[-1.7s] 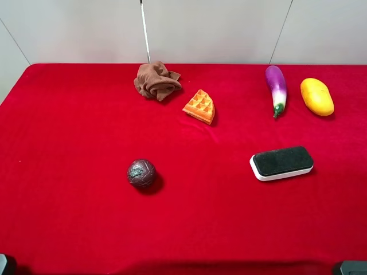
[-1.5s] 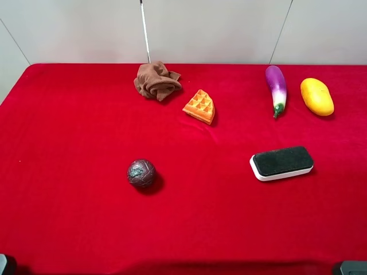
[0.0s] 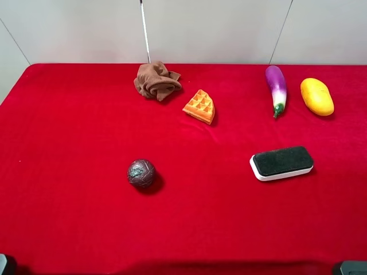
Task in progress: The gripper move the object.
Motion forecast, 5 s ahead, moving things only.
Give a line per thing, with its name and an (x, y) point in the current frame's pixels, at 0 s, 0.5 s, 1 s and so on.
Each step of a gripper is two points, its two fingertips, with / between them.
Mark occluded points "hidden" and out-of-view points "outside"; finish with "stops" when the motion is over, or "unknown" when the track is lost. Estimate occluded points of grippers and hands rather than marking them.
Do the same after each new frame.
black robot gripper: outside outside outside (340, 61)/(366, 52) (321, 48)/(364, 38) (302, 41)/(350, 32) (287, 43)/(329, 36) (279, 53)/(316, 45) (277, 67)/(312, 60) (271, 82)/(303, 76) (267, 92)/(298, 85)

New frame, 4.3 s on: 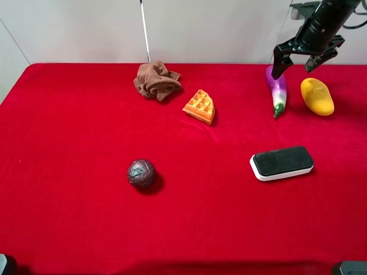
purple and white eggplant: (277, 89) (277, 89) (277, 89) (277, 89) (277, 89) (277, 89) (277, 89) (276, 89) (276, 89) (278, 84) (275, 76)
black robot gripper: (275, 76)/(308, 69) (267, 90)/(298, 83) (267, 94)/(297, 88) (266, 99)/(295, 92) (265, 102)/(295, 94) (266, 103)/(295, 95) (269, 103)/(294, 95) (275, 101)/(290, 95) (274, 101)/(290, 95) (276, 97)/(292, 90) (273, 89)/(289, 83)

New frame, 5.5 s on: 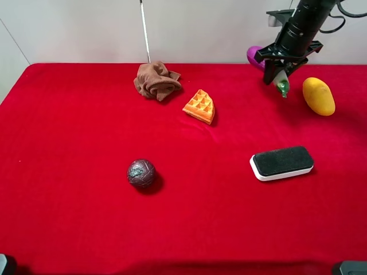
purple and white eggplant: (270, 68) (251, 67) (227, 72) (201, 76) (178, 82) (160, 89) (155, 97) (158, 109) (162, 120) (166, 126) (168, 128)
black robot gripper: (267, 81)/(283, 75) (249, 81)/(265, 75) (227, 87)/(242, 79) (203, 93)/(218, 84) (181, 100)/(195, 90) (164, 107)/(177, 97) (159, 116)/(171, 105) (162, 126)/(173, 115) (166, 135)/(176, 123) (170, 140)/(180, 128) (172, 142)/(182, 130)

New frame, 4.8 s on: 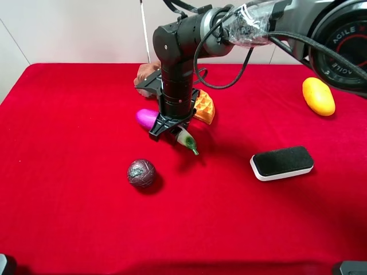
black robot gripper: (171, 142)/(182, 130) (172, 142)/(182, 130) (172, 143)/(182, 131) (172, 143)/(183, 130) (169, 144)/(185, 127) (165, 144)/(186, 120) (165, 116)/(191, 89) (188, 80)/(216, 52) (242, 93)/(270, 52) (305, 135)/(335, 81) (342, 203)/(366, 165)

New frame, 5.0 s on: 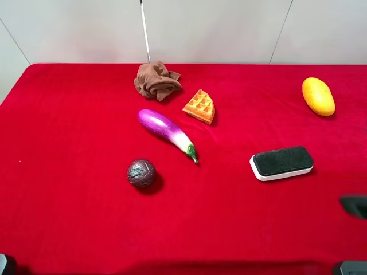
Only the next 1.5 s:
black robot gripper: (341, 201)/(366, 163) (354, 221)/(366, 189) outside outside

